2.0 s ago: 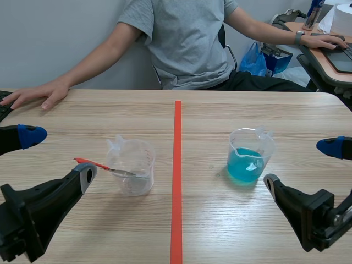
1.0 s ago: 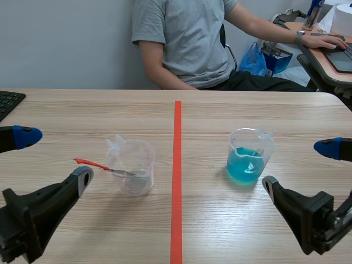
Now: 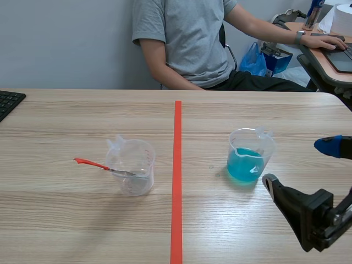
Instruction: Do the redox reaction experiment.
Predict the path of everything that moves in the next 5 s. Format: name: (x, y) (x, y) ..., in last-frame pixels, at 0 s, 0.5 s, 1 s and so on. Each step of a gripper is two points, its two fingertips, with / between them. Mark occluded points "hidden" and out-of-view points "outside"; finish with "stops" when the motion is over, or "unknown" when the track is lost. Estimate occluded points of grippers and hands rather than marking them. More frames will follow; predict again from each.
metal plate with red hanging tab: (119, 172) (119, 172) (119, 172) (119, 172) (119, 172) (119, 172) (123, 163) (126, 155) (130, 147) (131, 131) (152, 107)
robot's right gripper: (269, 176)/(317, 145) (249, 171)/(294, 132) (182, 172)/(223, 118) (103, 188)/(141, 112) (71, 188)/(107, 122) (77, 171)/(109, 115) (94, 139)/(103, 125) (100, 132)/(101, 131) (106, 98)/(107, 97) (108, 88)/(110, 87) (118, 32)/(119, 31)

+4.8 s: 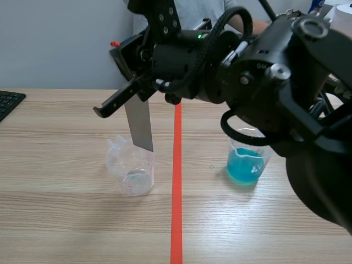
metal plate with red hanging tab: (137, 113) (175, 98) (231, 92) (252, 91) (263, 91) (274, 91) stops
robot's left gripper: outside outside outside outside outside outside (40, 160)/(40, 160) (170, 150)/(170, 150) (214, 133)/(214, 133) (236, 132)/(236, 132) (239, 126)/(239, 126)
robot's right gripper: (114, 52)/(116, 51) (160, 31)/(161, 30) (231, 23)/(232, 22) (266, 2)/(267, 1) (285, 22)/(286, 21) stops

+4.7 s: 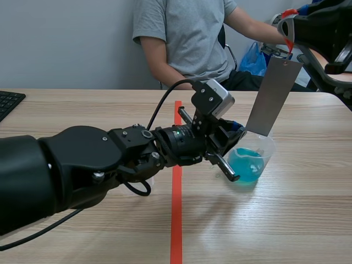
metal plate with red hanging tab: (273, 92) (273, 92) (273, 92) (273, 93) (271, 94) (269, 95) (271, 102) (266, 129) (264, 139) stops
robot's left gripper: (241, 128)/(241, 128) (238, 126)/(238, 126) (237, 125)/(237, 125) (152, 118)/(152, 118) (37, 154)/(37, 154) outside outside stops
robot's right gripper: (284, 23)/(285, 22) (284, 23)/(285, 22) (284, 23)/(285, 22) (284, 23)/(285, 22) (284, 23)/(285, 22) (284, 24)/(285, 23) (278, 36)/(279, 35) (272, 79)/(273, 78) (271, 98)/(271, 97) stops

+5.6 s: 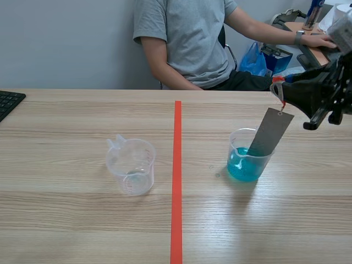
metal plate with red hanging tab: (268, 134) (270, 115) (272, 96) (274, 77) stops
robot's left gripper: outside outside outside outside outside outside (73, 147)/(73, 147) (168, 142)/(168, 142) (197, 133)/(197, 133) (221, 127)/(221, 127) (225, 118)/(225, 118)
robot's right gripper: (274, 85)/(275, 84) (283, 51)/(284, 51) (285, 20)/(285, 19) (283, 1)/outside outside stops

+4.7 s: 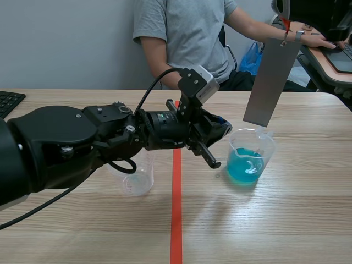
metal plate with red hanging tab: (272, 79) (272, 79) (272, 79) (272, 79) (272, 79) (272, 79) (271, 81) (269, 84) (268, 91) (266, 106) (261, 124)
robot's left gripper: (227, 125)/(227, 125) (226, 118)/(226, 118) (227, 119)/(227, 119) (191, 130)/(191, 130) (66, 152)/(66, 152) outside outside stops
robot's right gripper: outside outside outside outside outside outside outside (278, 1)/outside (273, 19)/(274, 18) (269, 35)/(270, 34) (265, 68)/(266, 67)

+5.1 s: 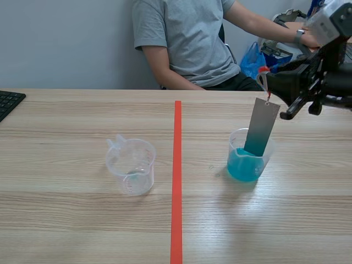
metal plate with red hanging tab: (261, 127) (254, 139) (254, 139) (254, 139) (254, 139) (259, 136) (266, 113) (271, 91) (276, 72) (280, 63) (279, 62)
robot's right gripper: (260, 75)/(261, 75) (254, 94)/(254, 93) (254, 94)/(254, 93) (254, 94)/(254, 93) (254, 94)/(254, 93) (256, 90)/(257, 89) (264, 58)/(265, 57) (272, 24)/(273, 23) outside outside outside

